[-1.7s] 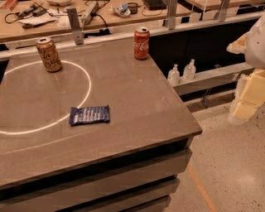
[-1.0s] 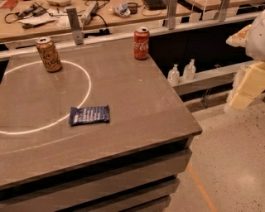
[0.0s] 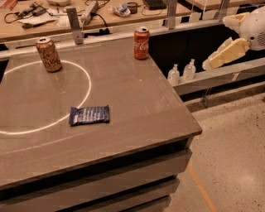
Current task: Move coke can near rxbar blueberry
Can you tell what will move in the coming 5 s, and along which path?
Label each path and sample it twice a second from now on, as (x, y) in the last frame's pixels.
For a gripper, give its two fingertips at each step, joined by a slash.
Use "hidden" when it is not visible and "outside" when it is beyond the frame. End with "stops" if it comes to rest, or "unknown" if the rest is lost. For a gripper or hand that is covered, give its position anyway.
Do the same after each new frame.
robot gripper: (206, 66)/(224, 20) (196, 63)/(215, 23) (184, 59)/(206, 22) (172, 53)/(195, 19) (157, 47)/(185, 16) (153, 47)/(182, 20) (150, 47)/(179, 22) (147, 47)/(175, 22) (141, 48)/(167, 23) (137, 49)/(158, 27) (133, 51)/(148, 31)

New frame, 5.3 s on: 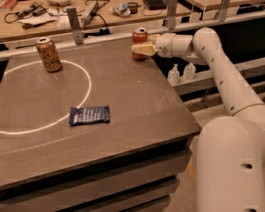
red coke can: (140, 44) (140, 42) (138, 39) (136, 44) (134, 47) (130, 53) (120, 68) (113, 76) (110, 84) stops
robot gripper: (133, 49)/(139, 38) (134, 47)/(139, 36) (133, 47)/(138, 32) (133, 53)/(136, 35) (131, 56)/(135, 37) (127, 63)/(130, 43) (116, 78)/(119, 58) (109, 86)/(113, 67) (105, 93)/(109, 74) stops

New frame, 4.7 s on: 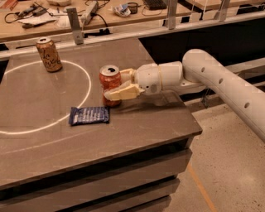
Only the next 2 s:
robot gripper: (106, 95)/(111, 76) (106, 94)/(109, 75) (110, 101)/(110, 70) (120, 109)/(119, 66) (138, 110)/(147, 64)

